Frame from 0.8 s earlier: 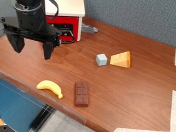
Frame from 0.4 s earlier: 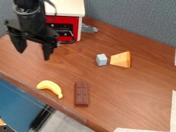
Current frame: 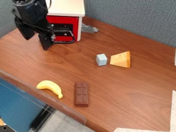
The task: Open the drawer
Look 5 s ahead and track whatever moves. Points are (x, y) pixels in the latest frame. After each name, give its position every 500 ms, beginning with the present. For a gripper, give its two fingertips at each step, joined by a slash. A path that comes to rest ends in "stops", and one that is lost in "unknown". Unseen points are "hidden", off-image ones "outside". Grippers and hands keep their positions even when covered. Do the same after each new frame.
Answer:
red drawer with black handle: (59, 29) (59, 29) (59, 29) (59, 29) (59, 29) (59, 29) (59, 31) (59, 36) (59, 38) (58, 40) (58, 41)
black robot gripper: (27, 39)/(45, 50) (40, 32)/(49, 44) (50, 30)/(54, 42) (54, 34)/(58, 46) (56, 38)/(59, 49) (56, 42)/(58, 49) (56, 48)/(58, 53) (55, 57)/(57, 62) (54, 62)/(55, 67) (53, 66)/(54, 71) (52, 69)/(53, 74)

